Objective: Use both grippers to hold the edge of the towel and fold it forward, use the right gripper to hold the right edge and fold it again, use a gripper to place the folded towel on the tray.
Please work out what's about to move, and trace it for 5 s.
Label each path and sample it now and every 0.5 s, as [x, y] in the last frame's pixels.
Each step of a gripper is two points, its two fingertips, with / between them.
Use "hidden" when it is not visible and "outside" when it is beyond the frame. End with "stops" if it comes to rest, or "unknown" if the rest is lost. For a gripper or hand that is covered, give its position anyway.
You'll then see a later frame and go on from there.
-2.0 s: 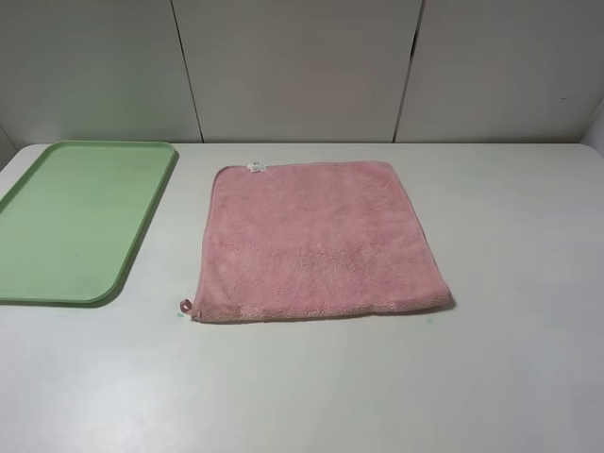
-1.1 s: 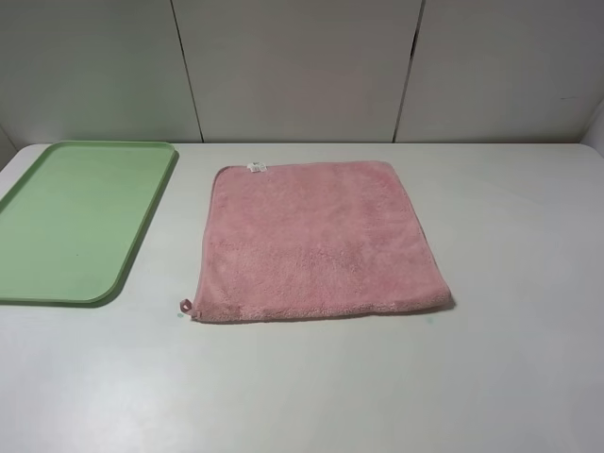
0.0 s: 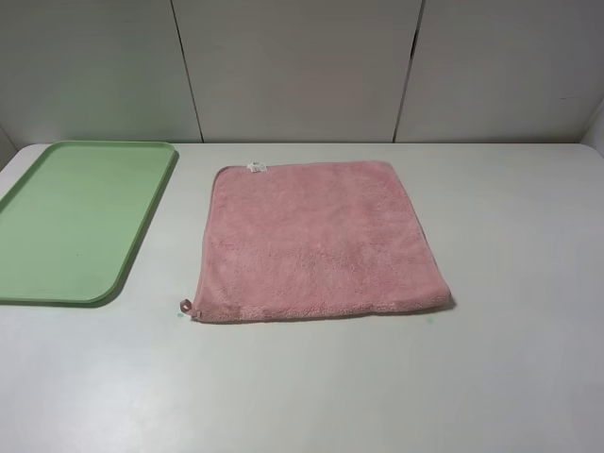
left gripper: outside outside outside [45, 303]/[28, 231] [93, 313]/[92, 231] [141, 323]/[155, 232] [164, 330]/[179, 239] [175, 330]/[194, 242] [179, 337]/[205, 249] [207, 343]/[232, 255] [210, 353]/[238, 264]
right gripper: outside outside outside [537, 246]/[574, 224] [523, 259]/[559, 213] [511, 272]/[545, 202] [510, 270]/[545, 199] stops

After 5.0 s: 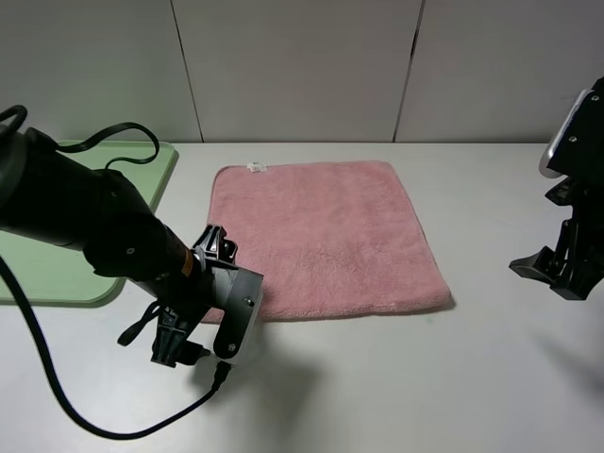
left gripper: [210, 353]/[238, 264] [211, 353]/[239, 264] [211, 353]/[239, 264] [211, 353]/[239, 264] [211, 353]/[239, 264] [212, 350]/[237, 268] [212, 347]/[235, 271] [215, 336]/[230, 287] [219, 322]/[223, 307] [220, 318]/[222, 312] [220, 318]/[222, 312]
right gripper: [510, 266]/[545, 195] [507, 280]/[523, 200] [456, 302]/[451, 216] [444, 320]/[438, 236] [431, 338]/[426, 257] [429, 337]/[424, 257] [427, 336]/[422, 258] [424, 331]/[421, 258] [423, 324]/[420, 255] stops

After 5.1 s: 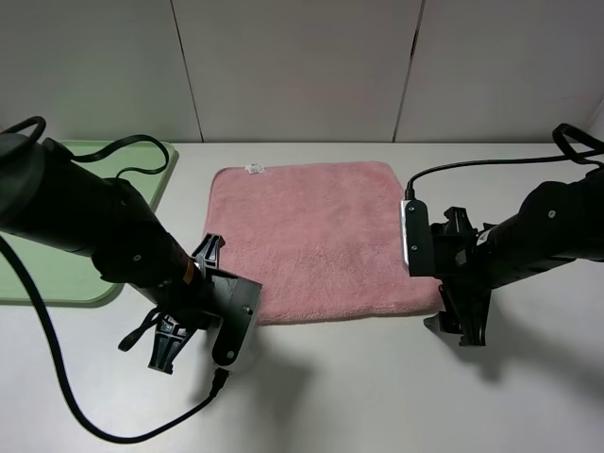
pink towel: [315, 243] [315, 243] [315, 244] [316, 245] [314, 244] [311, 242] [312, 248] [313, 255] [314, 261] [311, 263] [306, 263]
left gripper: [220, 318]/[222, 312] [220, 318]/[222, 312] [220, 318]/[222, 312] [220, 318]/[222, 312] [215, 312]/[217, 307] [201, 299]/[203, 293] [181, 287]/[182, 281] [160, 276]/[162, 269] [146, 269]/[148, 262] [145, 267]/[147, 260] [142, 260]/[143, 254]
right gripper: [424, 322]/[419, 258] [424, 311]/[421, 280] [425, 303]/[424, 295] [425, 303]/[424, 296] [427, 299]/[427, 292] [432, 290]/[433, 282] [446, 284]/[448, 275] [460, 278]/[462, 268] [469, 277]/[472, 268] [466, 273]/[470, 263] [454, 254]/[458, 245]

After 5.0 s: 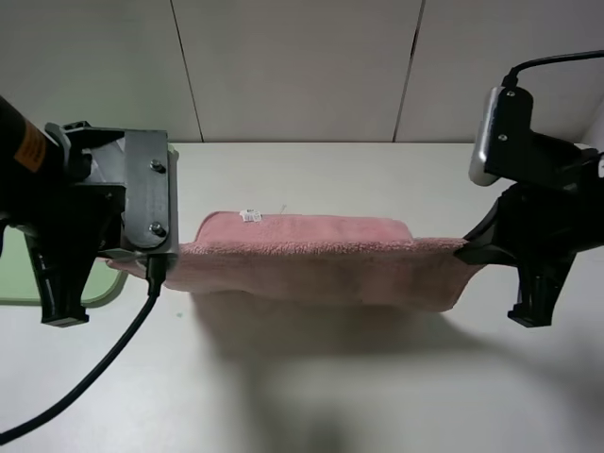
pink towel: [306, 263] [303, 265] [303, 260] [301, 267] [299, 268] [298, 265] [290, 256] [291, 255] [294, 253] [296, 254] [298, 256]
left gripper: [142, 260]/[143, 254] [151, 241]/[153, 235] [162, 222]/[164, 216] [166, 226]/[168, 220] [171, 224]/[173, 218] [176, 217]/[178, 211] [173, 212]/[176, 206] [180, 212]/[182, 206] [189, 211]/[192, 202] [198, 219]/[204, 201] [206, 225]/[213, 200]
right gripper: [454, 254]/[458, 245] [441, 239]/[445, 232] [437, 228]/[441, 222] [430, 238]/[434, 230] [422, 235]/[426, 228] [414, 224]/[418, 217] [401, 216]/[405, 210] [397, 217]/[401, 210] [393, 204]/[399, 197] [385, 197]/[395, 189] [378, 191]/[392, 182]

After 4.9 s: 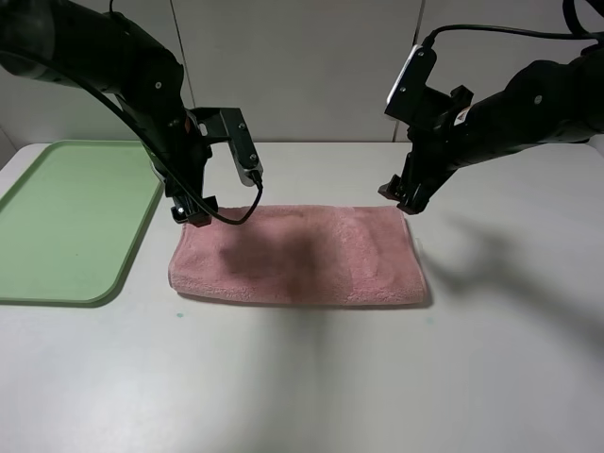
left gripper: [206, 225]/[213, 200] [205, 226]/[213, 200] [205, 227]/[212, 201] [167, 210]/[166, 186] [117, 188]/[105, 167] [77, 170]/[57, 151] outside outside outside outside outside
right gripper: [378, 191]/[393, 182] [378, 192]/[391, 183] [377, 194]/[390, 184] [376, 197]/[388, 186] stops

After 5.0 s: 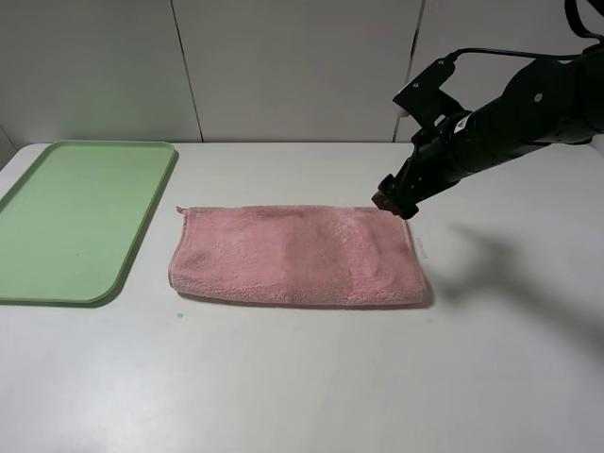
pink towel: [298, 256] [298, 256] [298, 256] [298, 256] [298, 256] [298, 256] [301, 256] [311, 256] [314, 256] [334, 255] [379, 252]
right gripper: [374, 200]/[384, 187] [373, 199]/[382, 185] [372, 197]/[378, 181] [372, 206]/[375, 184] [372, 230]/[374, 202] [371, 251]/[372, 221] [375, 264]/[375, 237] [389, 264]/[386, 248] [394, 263]/[392, 255] [414, 258]/[412, 250] [459, 245]/[457, 238]

